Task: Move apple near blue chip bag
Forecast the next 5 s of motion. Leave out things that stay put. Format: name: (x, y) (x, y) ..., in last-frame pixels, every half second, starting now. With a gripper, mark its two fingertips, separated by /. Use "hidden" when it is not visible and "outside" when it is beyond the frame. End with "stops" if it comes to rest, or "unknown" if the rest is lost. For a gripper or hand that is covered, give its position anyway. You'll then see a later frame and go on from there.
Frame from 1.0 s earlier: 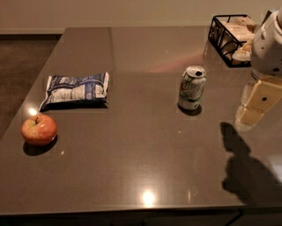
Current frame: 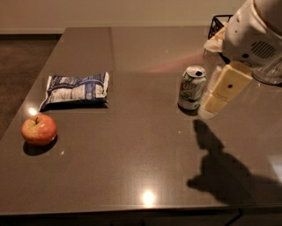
robot gripper: (204, 115)/(206, 46) (163, 114)/(171, 43) (125, 124)/(137, 43) (106, 131)/(117, 46) (99, 138)/(108, 61) (86, 147)/(94, 79) (68, 150)/(79, 90) (54, 157)/(66, 99) (41, 162)/(54, 104) (34, 159)/(46, 108) (32, 149)/(43, 118)

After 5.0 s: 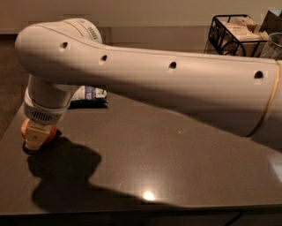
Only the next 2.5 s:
red apple: (39, 130) (48, 121) (56, 111) (67, 111) (77, 112) (77, 110)
robot gripper: (32, 149)/(43, 118) (41, 138)/(52, 110) (49, 128)/(62, 102) (59, 128)/(73, 103) (70, 128)/(84, 104) (69, 126)/(84, 102)

